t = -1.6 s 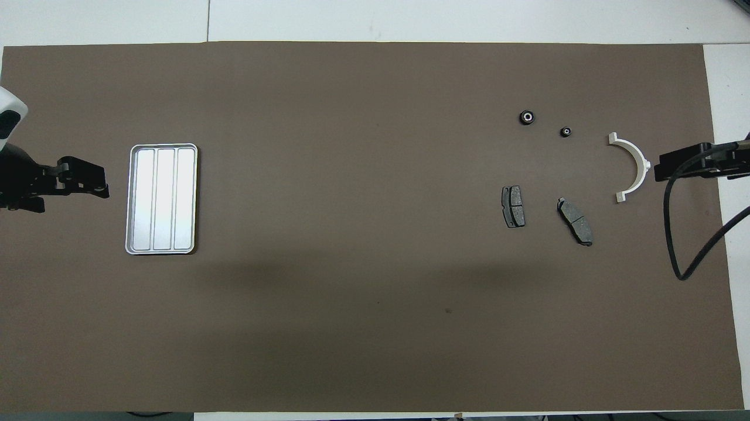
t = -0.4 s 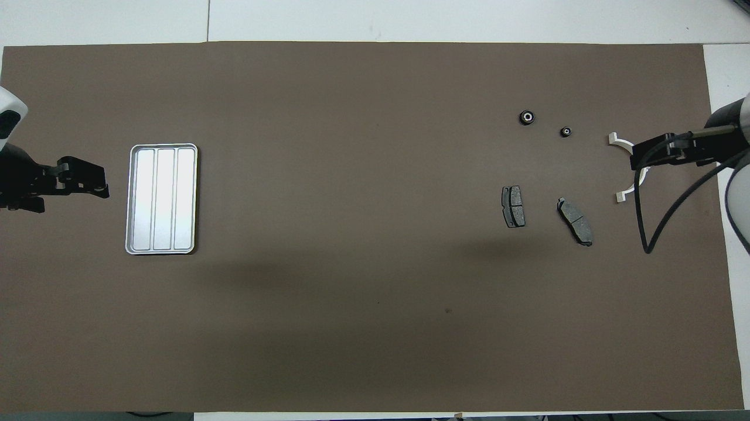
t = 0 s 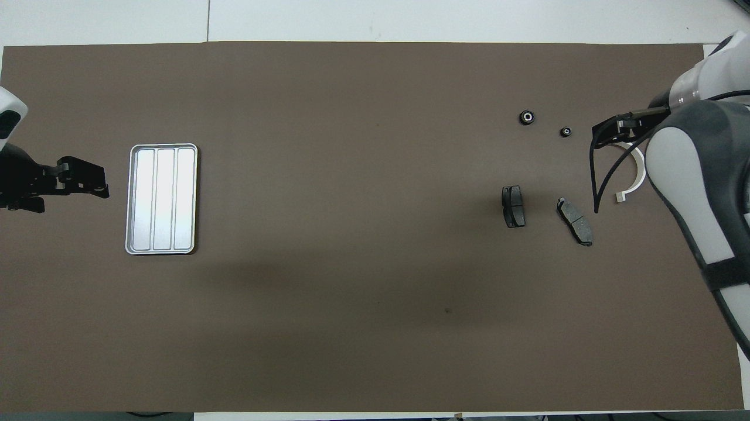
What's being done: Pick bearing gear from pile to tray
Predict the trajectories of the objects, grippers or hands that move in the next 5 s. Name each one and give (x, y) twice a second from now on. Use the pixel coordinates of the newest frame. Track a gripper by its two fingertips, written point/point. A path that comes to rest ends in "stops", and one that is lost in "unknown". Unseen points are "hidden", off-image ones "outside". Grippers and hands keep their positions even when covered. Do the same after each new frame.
robot's right gripper: (653, 140)/(599, 144) (595, 138)/(551, 143) (570, 131)/(529, 136) (559, 121)/(522, 125) (549, 116)/(513, 119) (544, 117)/(513, 119) (537, 115)/(516, 117) (532, 115)/(518, 116) (492, 120)/(477, 118) (413, 149)/(399, 143) (350, 186)/(339, 177)

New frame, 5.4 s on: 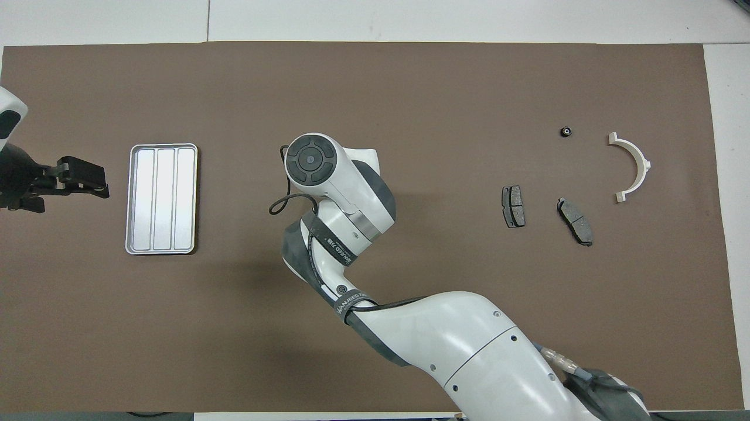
larger black bearing gear: hidden hidden (337, 185) (337, 185) (337, 185) (337, 185) hidden hidden (298, 174) (223, 189) (171, 203)
robot's left gripper: (101, 190)/(40, 205) (101, 190)/(40, 205) (102, 190)/(41, 205) (170, 166)/(117, 195) (319, 161)/(282, 187) (338, 158)/(305, 182) (353, 170)/(324, 194) (342, 175)/(330, 184) (313, 167)/(301, 176) (219, 182)/(204, 189) (171, 198)/(155, 201)
robot's right gripper: (347, 188)/(335, 179) (370, 178)/(337, 155) (446, 128)/(404, 112) (531, 102)/(487, 98) (568, 115)/(526, 115) (580, 119)/(540, 120) (580, 122)/(540, 123) (582, 126)/(545, 127) (583, 133)/(547, 133) (582, 133)/(550, 134) (572, 133)/(554, 133)

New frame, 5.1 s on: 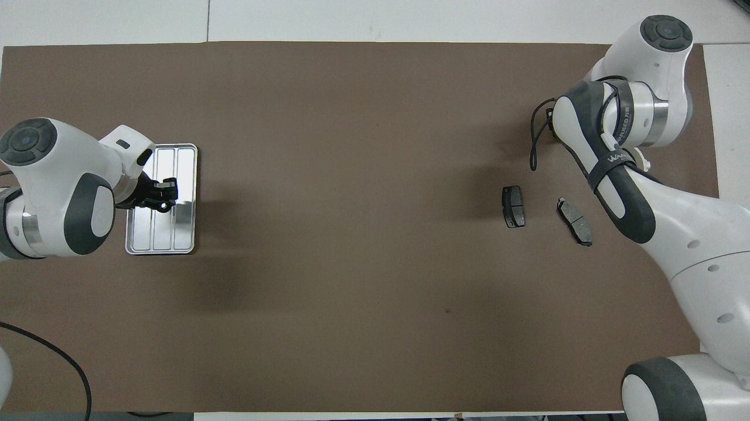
larger black bearing gear: (163, 206) (148, 212) (155, 219) (158, 219) (159, 220) (159, 220) (159, 220) (159, 220) (159, 220) hidden (159, 220)
robot's left gripper: (170, 199)/(154, 203) (153, 206)/(138, 209) (161, 213)/(145, 215) (164, 212)/(148, 215) (166, 214)/(150, 217) (175, 205)/(135, 214) (166, 183)/(125, 193) (165, 172)/(123, 183) (184, 168)/(143, 182) (264, 158)/(225, 180) (352, 165)/(317, 188)
robot's right gripper: (569, 133)/(556, 133) (567, 133)/(557, 133) (551, 138)/(540, 137) (471, 144)/(460, 141) (382, 166)/(372, 160) (350, 183)/(342, 177) (346, 189)/(337, 182) (346, 189)/(338, 183) (363, 186)/(335, 165) (431, 143)/(386, 124) (576, 98)/(517, 99)

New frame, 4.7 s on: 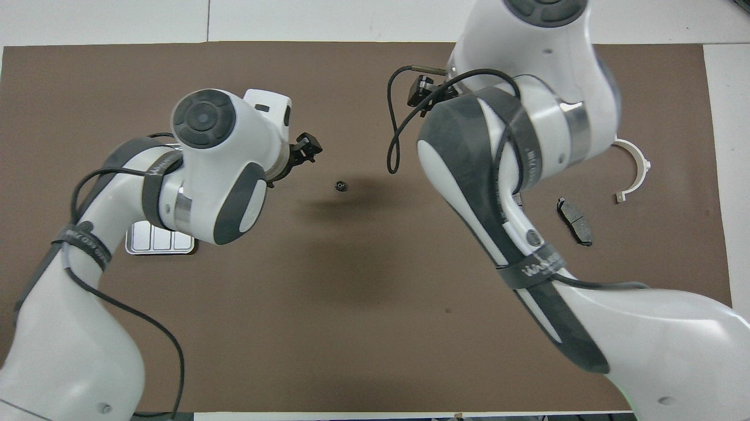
smaller black bearing gear: (341, 186) hidden hidden hidden hidden hidden (190, 175) (177, 179) (165, 184) stops
robot's left gripper: (309, 157)/(272, 180) (354, 172)/(320, 193) (349, 177)/(325, 192) (348, 177)/(327, 191) (342, 182)/(333, 188) (310, 172)/(302, 178) (196, 169)/(185, 173) (160, 171)/(149, 173) (169, 180)/(159, 182) (164, 182)/(154, 184) (169, 177)/(136, 184)
robot's right gripper: (476, 126)/(425, 113) (628, 94)/(566, 96) (684, 140)/(620, 145) (695, 170)/(630, 175) (713, 178)/(647, 182) (717, 171)/(650, 175) (722, 169)/(654, 173) (726, 163)/(657, 167) (712, 173)/(646, 177) (710, 184)/(643, 188) (710, 183)/(643, 188)

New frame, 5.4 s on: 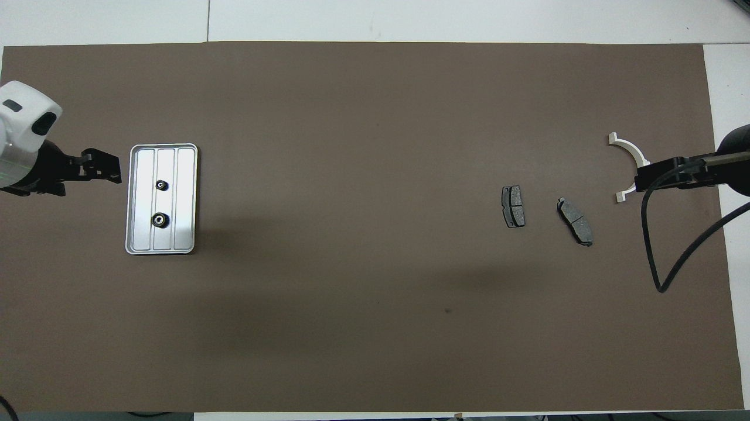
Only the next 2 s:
robot's left gripper: (115, 176)/(63, 188) (74, 195)/(11, 209) (62, 181)/outside (71, 176)/(5, 189) (77, 177)/(12, 186)

